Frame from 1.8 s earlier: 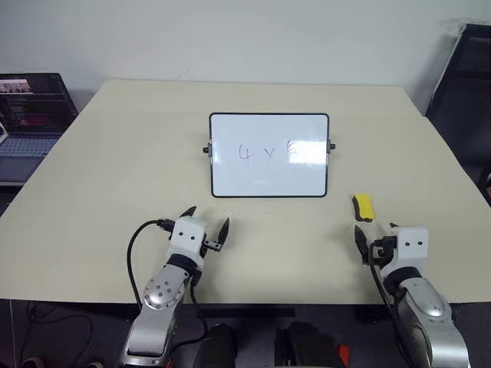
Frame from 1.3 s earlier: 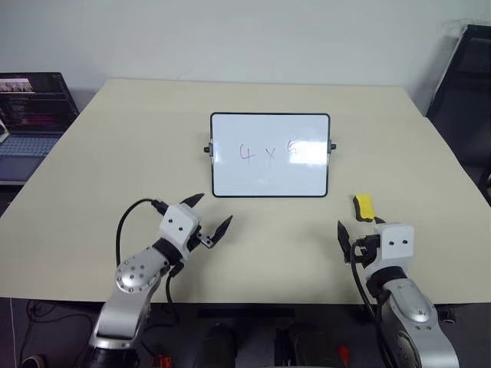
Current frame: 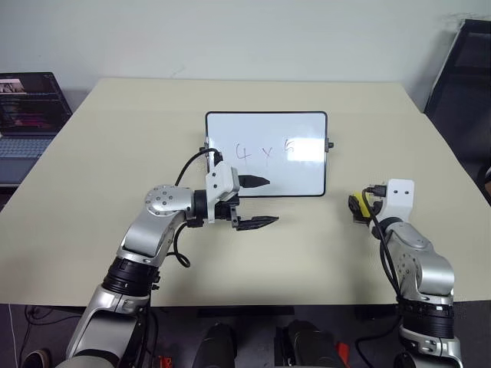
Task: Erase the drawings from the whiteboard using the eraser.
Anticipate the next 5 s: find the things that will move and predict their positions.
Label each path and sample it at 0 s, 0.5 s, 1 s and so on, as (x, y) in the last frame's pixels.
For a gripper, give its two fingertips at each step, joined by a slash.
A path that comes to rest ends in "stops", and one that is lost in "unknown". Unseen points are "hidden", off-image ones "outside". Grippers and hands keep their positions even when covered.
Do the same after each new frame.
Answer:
yellow and black eraser: (363, 208) (358, 198) (353, 185) (338, 163) (301, 134) (291, 144) (290, 146) (288, 138) (291, 144) (287, 149) (292, 157)
left gripper: (270, 182)/(279, 218) (264, 179)/(276, 212) (257, 174)/(272, 205) (249, 166)/(268, 194) (248, 158)/(268, 185) (249, 159)/(269, 187) (250, 161)/(270, 189) (252, 164)/(272, 192) (252, 166)/(271, 194) (251, 168)/(270, 196) (243, 165)/(265, 191)
right gripper: (351, 196)/(373, 195) (344, 188)/(364, 186) (338, 178)/(357, 174) (323, 157)/(341, 152) (289, 132)/(305, 125) (281, 142)/(297, 134) (280, 145)/(296, 137) (278, 137)/(294, 130) (281, 143)/(296, 135) (279, 149)/(293, 141) (281, 157)/(296, 148)

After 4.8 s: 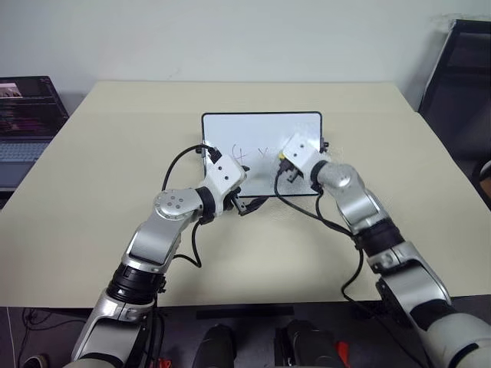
yellow and black eraser: (288, 159) (297, 154) (308, 172) (294, 163) (272, 143) (271, 163) (272, 168) (278, 153) (275, 149) (265, 165) (278, 149)
left gripper: (250, 169)/(269, 196) (234, 159)/(258, 183) (206, 172)/(236, 189) (205, 162)/(237, 179) (212, 163)/(242, 182) (217, 164)/(245, 185) stops
right gripper: (279, 159)/(294, 151) (283, 152)/(299, 143) (294, 169)/(309, 161) (279, 160)/(295, 151) (261, 143)/(275, 134) (261, 163)/(274, 153) (262, 169)/(275, 159) (269, 153)/(282, 143) (266, 151)/(279, 141) (255, 167)/(267, 156) (269, 150)/(282, 140)

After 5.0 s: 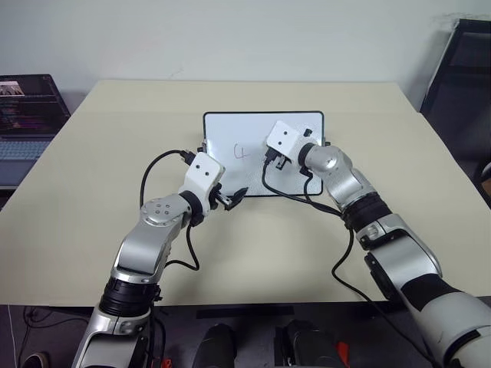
yellow and black eraser: (278, 149) (285, 170) (300, 176) (301, 190) (278, 162) (245, 140) (244, 159) (246, 152) (250, 152) (249, 169) (246, 162)
left gripper: (220, 166)/(249, 187) (219, 167)/(247, 188) (189, 178)/(224, 190) (189, 164)/(223, 176) (196, 151)/(228, 163) (196, 156)/(228, 170) (196, 158)/(229, 172) (199, 159)/(231, 173) stops
right gripper: (269, 150)/(282, 140) (275, 173)/(287, 161) (285, 174)/(298, 164) (286, 186)/(300, 179) (265, 161)/(278, 151) (234, 142)/(247, 131) (234, 160)/(246, 149) (236, 154)/(249, 143) (241, 155)/(252, 143) (239, 174)/(249, 161) (237, 166)/(247, 153)

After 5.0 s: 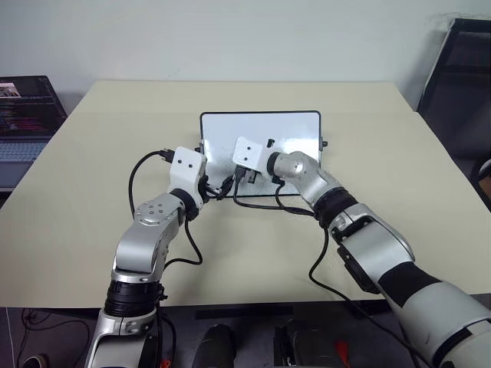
yellow and black eraser: (246, 162) (251, 159) (253, 162) (255, 169) (255, 168) (256, 170) (260, 160) (294, 141) (348, 196) (358, 207) (358, 207)
left gripper: (203, 160)/(234, 175) (203, 160)/(235, 175) (205, 160)/(236, 176) (206, 161)/(237, 177) (207, 161)/(238, 177) (208, 161)/(240, 178) (210, 160)/(241, 177) (231, 163)/(257, 184) (302, 174)/(314, 209) (310, 189)/(314, 225) (311, 194)/(315, 232)
right gripper: (237, 166)/(247, 153) (242, 163)/(252, 150) (244, 166)/(253, 153) (246, 174)/(255, 160) (246, 173)/(255, 159) (247, 175)/(256, 161) (251, 165)/(260, 152) (282, 140)/(296, 130) (337, 192)/(354, 189) (349, 201)/(367, 198) (342, 197)/(375, 194)

